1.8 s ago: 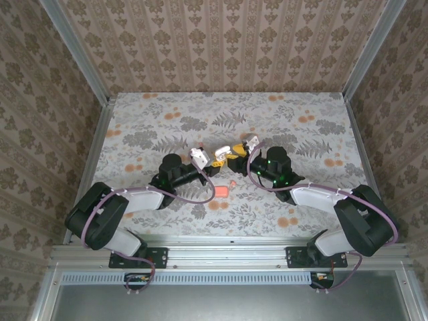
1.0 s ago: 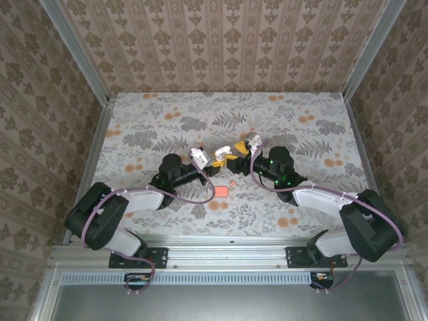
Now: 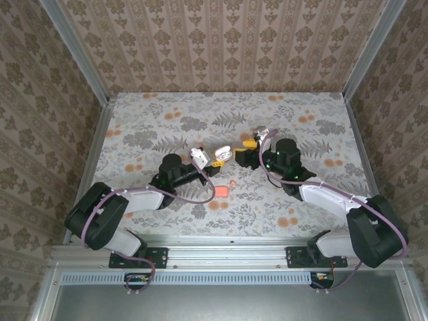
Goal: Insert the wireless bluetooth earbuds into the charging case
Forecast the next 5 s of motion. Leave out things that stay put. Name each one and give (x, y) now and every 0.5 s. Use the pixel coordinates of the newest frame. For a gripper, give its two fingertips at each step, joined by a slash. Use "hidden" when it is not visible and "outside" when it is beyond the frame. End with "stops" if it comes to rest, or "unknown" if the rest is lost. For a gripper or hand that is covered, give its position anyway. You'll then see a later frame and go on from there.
white charging case: (223, 154) (223, 154) (224, 156) (226, 160) (228, 163) (229, 166) (231, 168) (231, 170) (233, 170) (239, 170) (261, 161)
robot's left gripper: (221, 158)/(223, 161) (221, 159)/(223, 162) (222, 161)/(224, 164) (223, 164)/(224, 168) (225, 168)/(227, 172) (227, 170)/(228, 173) (228, 171)/(229, 175) (228, 171)/(229, 175) (228, 171)/(229, 175) (225, 164)/(230, 176) (211, 163)/(220, 176)
robot's right gripper: (234, 150)/(243, 143) (232, 152)/(240, 146) (238, 151)/(248, 143) (247, 164)/(257, 148) (245, 176)/(249, 157) (233, 180)/(233, 163) (235, 179)/(235, 165) (238, 173)/(238, 159) (233, 172)/(233, 167) (244, 170)/(244, 166) (263, 161)/(264, 159)

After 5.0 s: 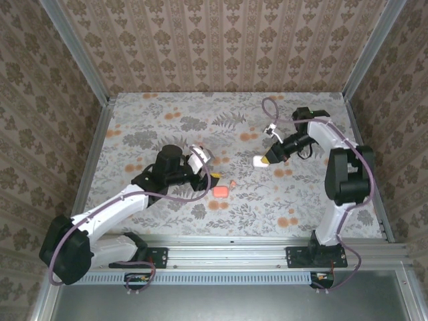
white charging case: (261, 161) (269, 162) (274, 165) (274, 165) (274, 165) (274, 165) (274, 165) (274, 165) hidden hidden hidden
pink charging case: (221, 191) (221, 191) (221, 191) (221, 191) (221, 191) (220, 191) (220, 189) (222, 185) (223, 182) stops
robot's left gripper: (211, 163)/(220, 176) (207, 180)/(211, 195) (212, 184)/(214, 200) (217, 185)/(217, 201) (220, 186)/(220, 201) (222, 183)/(222, 198) (219, 185)/(219, 195) (221, 180)/(220, 189) (222, 178)/(222, 187) (223, 173)/(222, 183) (221, 173)/(221, 183)
robot's right gripper: (263, 161)/(264, 159) (271, 161)/(272, 161) (274, 164)/(277, 164) (277, 156)/(282, 156) (264, 143)/(269, 143) (261, 148)/(267, 149) (262, 146)/(268, 148) (259, 153)/(265, 153) (250, 170)/(255, 169) (241, 176)/(247, 176) (230, 181)/(236, 182)

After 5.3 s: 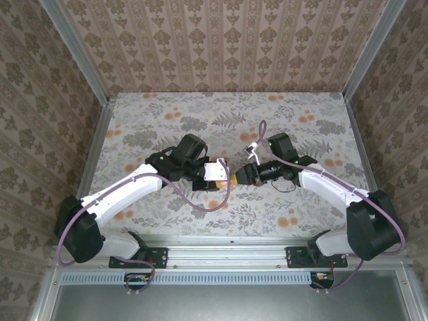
pink charging case: (224, 181) (225, 181) (224, 179) (233, 171) (234, 169) (233, 170) (229, 173) stops
robot's left gripper: (221, 175)/(220, 185) (222, 174)/(222, 184) (223, 170)/(223, 186) (222, 163)/(224, 180) (227, 165)/(228, 179) (229, 169)/(229, 177) (226, 173)/(226, 177) (221, 175)/(221, 179) (221, 175)/(222, 179) (222, 173)/(223, 180) (224, 172)/(225, 182)
robot's right gripper: (231, 181)/(236, 182) (226, 179)/(230, 180) (226, 179)/(227, 179) (238, 174)/(239, 171) (240, 173)/(239, 168) (238, 174)/(238, 169) (239, 175)/(239, 165) (236, 174)/(237, 161) (228, 180)/(227, 170) (228, 178)/(227, 173) (229, 178)/(228, 173)

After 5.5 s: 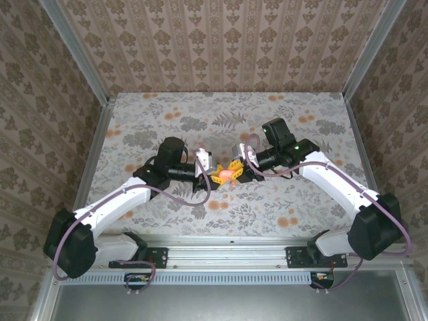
pink charging case: (227, 175) (227, 175) (227, 174) (227, 173) (227, 172) (219, 167) (205, 159) (191, 152) (184, 148) (183, 149) (185, 152)
robot's left gripper: (225, 174)/(225, 182) (226, 174)/(226, 182) (226, 174)/(226, 181) (226, 175)/(226, 179) (226, 175)/(226, 180) (214, 165)/(216, 168) (198, 157)/(201, 160) (185, 156)/(188, 158) (181, 154)/(184, 156) (178, 154)/(182, 156) (182, 158)/(185, 160)
robot's right gripper: (229, 178)/(228, 173) (229, 178)/(228, 173) (229, 178)/(228, 173) (230, 177)/(229, 168) (236, 164)/(235, 155) (235, 152)/(238, 143) (236, 156)/(246, 155) (234, 174)/(246, 175) (229, 185)/(239, 185) (230, 184)/(237, 185) (230, 179)/(234, 179)

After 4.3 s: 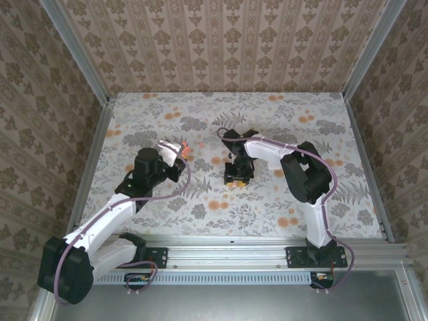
pink charging case: (184, 148) (182, 149) (192, 155) (209, 159) (212, 157) (211, 156) (211, 156) (213, 157) (215, 158) stops
pink earbud: (233, 184) (233, 185) hidden (224, 148) (220, 149) (218, 151) (218, 152) (221, 154) (224, 156) (227, 157) (227, 158)
robot's left gripper: (181, 155)/(184, 157) (179, 155)/(183, 157) (190, 161)/(193, 163) (209, 164)/(211, 167) (210, 162)/(212, 165) (210, 161)/(212, 164) (210, 161)/(212, 164) (210, 161)/(212, 164) (215, 162)/(217, 166) stops
robot's right gripper: (229, 185)/(238, 186) (230, 183)/(235, 183) (229, 167)/(233, 167) (222, 150)/(226, 148) (219, 151)/(222, 149) (217, 154)/(221, 153) (215, 156)/(222, 153) (222, 149)/(231, 142) (237, 169)/(246, 151) (232, 171)/(236, 154) (231, 171)/(232, 157)

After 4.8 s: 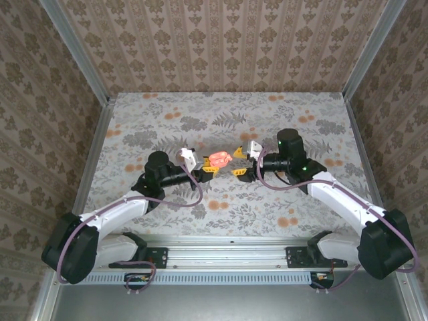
robot's right gripper: (231, 171)/(233, 156) (230, 171)/(231, 159) (228, 172)/(228, 161) (225, 174)/(225, 163) (224, 174)/(224, 162) (229, 173)/(230, 160) (226, 174)/(227, 162) (224, 177)/(224, 164) (227, 169)/(229, 160) (226, 166)/(227, 159) (225, 164)/(226, 160)

